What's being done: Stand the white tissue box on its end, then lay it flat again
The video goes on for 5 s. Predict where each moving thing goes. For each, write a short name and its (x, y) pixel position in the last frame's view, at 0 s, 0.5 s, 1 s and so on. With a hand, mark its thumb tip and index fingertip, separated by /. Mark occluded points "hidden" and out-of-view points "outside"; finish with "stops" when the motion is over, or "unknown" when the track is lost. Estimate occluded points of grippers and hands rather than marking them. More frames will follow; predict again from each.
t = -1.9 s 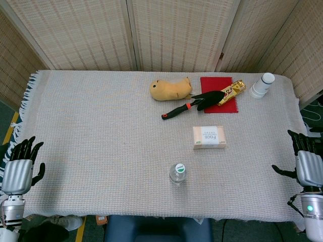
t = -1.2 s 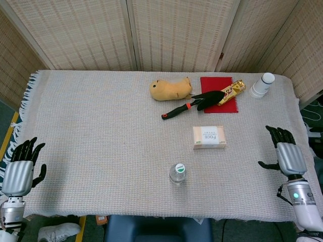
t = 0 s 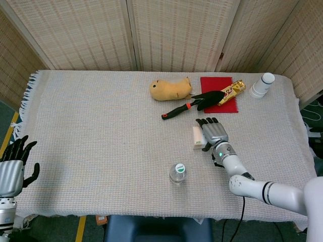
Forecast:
white tissue box: (209, 137) (209, 138) (208, 137) (199, 131) (201, 127) (200, 131) (201, 133) (203, 134) (203, 134) (206, 133) (206, 134)
right robot hand: (202, 150)/(196, 119) (200, 150)/(194, 126) (198, 148)/(195, 125) (191, 138)/(195, 116) (198, 134)/(205, 111) (197, 137)/(203, 114) (198, 138)/(204, 117) (201, 140)/(208, 119) (200, 141)/(207, 117) (205, 141)/(207, 114) (203, 147)/(203, 113)

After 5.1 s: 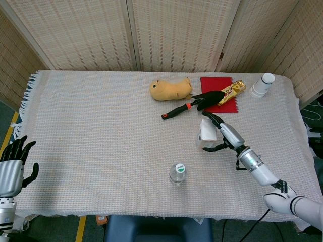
white tissue box: (206, 134) (206, 134) (206, 134) (206, 134) (206, 134) (206, 134) (208, 133) (203, 130) (198, 124) (192, 125) (190, 129)
right robot hand: (203, 148)/(202, 113) (212, 137)/(208, 100) (208, 143)/(202, 108) (210, 143)/(204, 110) (209, 143)/(203, 112) (208, 142)/(203, 118) (208, 140)/(206, 117) (204, 136)/(203, 113) (203, 130)/(206, 107) (200, 133)/(204, 111) (198, 137)/(199, 117)

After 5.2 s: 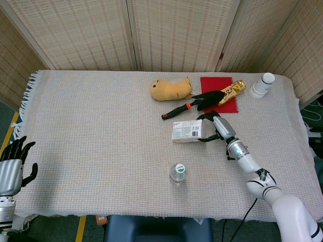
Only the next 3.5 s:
white tissue box: (189, 131) (195, 137) (196, 137) (198, 136) stops
right robot hand: (198, 139)/(197, 119) (205, 144)/(202, 126) (206, 144)/(203, 125) (208, 144)/(204, 123) (210, 145)/(206, 119) (212, 147)/(208, 117) (233, 153)/(234, 120) (263, 166)/(270, 132)

